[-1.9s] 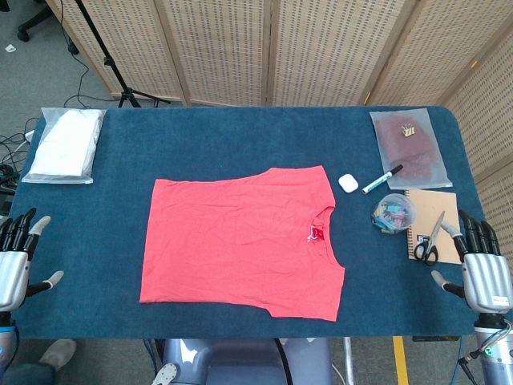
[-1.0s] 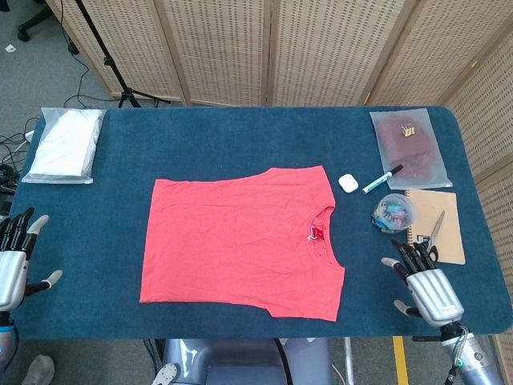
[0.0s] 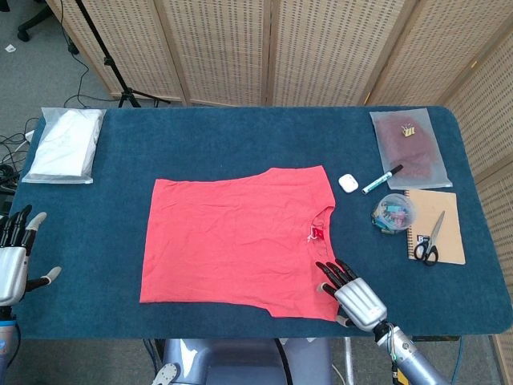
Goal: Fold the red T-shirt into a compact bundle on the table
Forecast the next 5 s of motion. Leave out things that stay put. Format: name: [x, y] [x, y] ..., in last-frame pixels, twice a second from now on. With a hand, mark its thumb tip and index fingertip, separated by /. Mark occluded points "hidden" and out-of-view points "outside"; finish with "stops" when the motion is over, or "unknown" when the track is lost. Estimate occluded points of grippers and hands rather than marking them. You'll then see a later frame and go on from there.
left robot hand: [59, 269]/[45, 214] [60, 269]/[46, 214] [62, 269]/[48, 215] [62, 269]/[48, 215] [75, 278]/[71, 228] [100, 291]/[105, 254] [133, 304]/[141, 284] [144, 305]/[152, 287] [148, 303]/[156, 288] [150, 301]/[157, 290] [149, 298]/[154, 292]
right robot hand: [337, 318]/[318, 290] [326, 322]/[306, 295] [324, 321]/[305, 293] [321, 303]/[309, 291] [323, 303]/[313, 294] [324, 302]/[316, 295] stops

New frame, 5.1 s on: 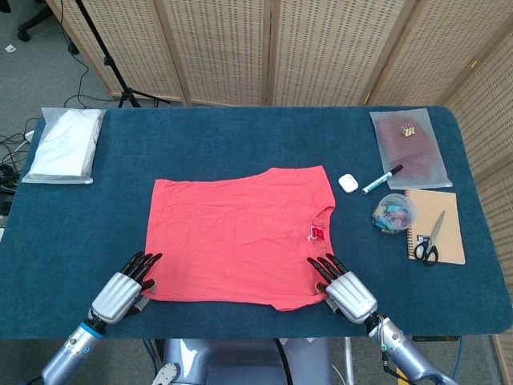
red T-shirt: [244, 241] [244, 245] [244, 267] [245, 287] [246, 291] [252, 271] [255, 257] [255, 252] stops
left robot hand: [148, 298]/[153, 292] [149, 305]/[154, 300] [147, 329]/[153, 324] [140, 351]/[145, 346] [139, 355]/[144, 350] [145, 306]/[149, 299] [153, 264]/[156, 256] [157, 243]/[159, 235] [157, 236]/[159, 229] [156, 237]/[161, 209] [155, 238]/[160, 203]
right robot hand: [325, 299]/[318, 293] [324, 310]/[314, 304] [328, 330]/[317, 326] [338, 352]/[327, 348] [341, 355]/[331, 350] [346, 296]/[338, 288] [342, 246]/[336, 238] [336, 225]/[331, 217] [334, 218]/[329, 211] [333, 216]/[329, 209] [333, 219]/[329, 204]

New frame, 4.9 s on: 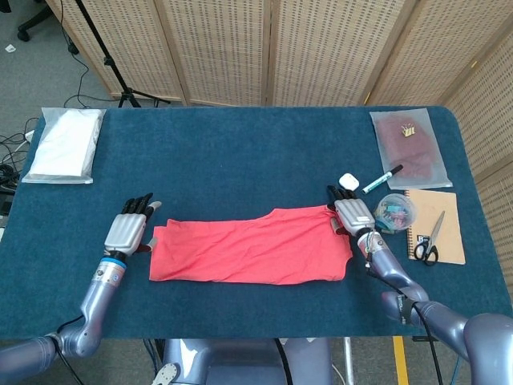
red T-shirt: [255, 248] [255, 248] [255, 248] [255, 248] [255, 248] [255, 248] [256, 248] [219, 244] [160, 239] [141, 238] [155, 238]
left robot hand: [155, 238]/[160, 204] [148, 234]/[155, 198] [149, 235]/[162, 204] [153, 240]/[172, 216] [158, 242]/[175, 221] [158, 241]/[168, 230] [157, 238]/[164, 231] [116, 229]/[124, 222] [52, 224]/[59, 215] [43, 220]/[51, 208] [102, 209]/[112, 200]
right robot hand: [332, 219]/[328, 207] [338, 223]/[334, 183] [375, 245]/[378, 191] [399, 256]/[409, 200] [400, 255]/[411, 199] [398, 256]/[408, 200] [397, 257]/[406, 201] [396, 257]/[405, 201] [395, 257]/[404, 200] [402, 253]/[413, 198] [405, 251]/[416, 197]

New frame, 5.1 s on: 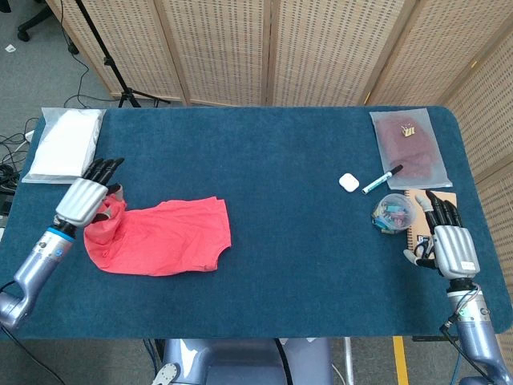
red T-shirt: [157, 237] [178, 237] stops
left robot hand: [111, 208]/[121, 199] [172, 207]/[181, 200] [198, 210]/[206, 201] [213, 215]/[231, 179] [169, 216]/[186, 179] [163, 218]/[177, 191] [164, 218]/[176, 201] [169, 223]/[184, 207] [170, 222]/[182, 210] [186, 233]/[201, 226] [201, 247]/[220, 238]

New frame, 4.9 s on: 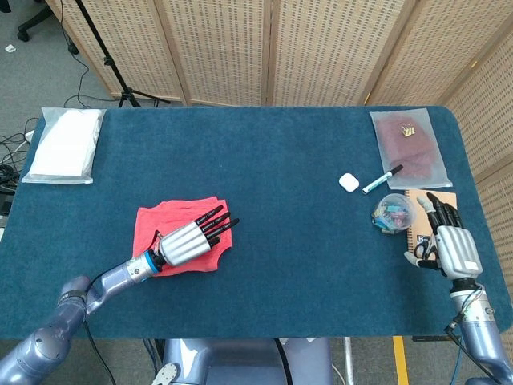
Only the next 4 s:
left robot hand: [200, 247]/[216, 242] [202, 245]/[232, 222] [209, 255]/[242, 228] [211, 254]/[238, 226] [205, 232]/[228, 199] [223, 237]/[251, 207] [228, 239]/[256, 209] [181, 235]/[196, 196] [123, 230]/[121, 180]
right robot hand: [405, 253]/[417, 197] [405, 253]/[418, 197] [405, 254]/[417, 198] [404, 255]/[416, 199] [404, 255]/[416, 199] [407, 253]/[419, 198] [407, 253]/[420, 197] [411, 252]/[424, 197] [417, 251]/[428, 196]

